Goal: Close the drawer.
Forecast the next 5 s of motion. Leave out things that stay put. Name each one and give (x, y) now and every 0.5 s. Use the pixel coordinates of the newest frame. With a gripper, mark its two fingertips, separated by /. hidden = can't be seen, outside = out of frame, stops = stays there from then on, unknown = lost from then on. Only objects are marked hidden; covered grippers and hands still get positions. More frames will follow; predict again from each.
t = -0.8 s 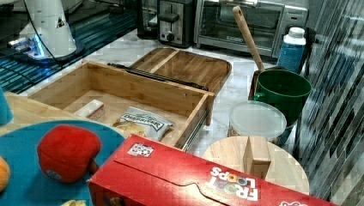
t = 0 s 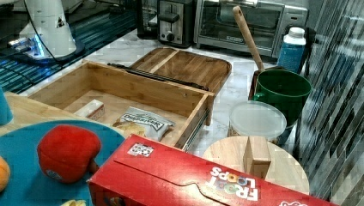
wooden drawer with black handle: (126, 108) (126, 108) (126, 108) (126, 108) (126, 108) (126, 108) (123, 110) (113, 119) (99, 132) (84, 146) (64, 164)
robot gripper: outside outside outside outside outside (168, 79)/(171, 78) (166, 81)/(168, 80) (161, 90)/(163, 88) (155, 101)/(157, 100) (145, 114)/(148, 112) (123, 129)/(126, 127)

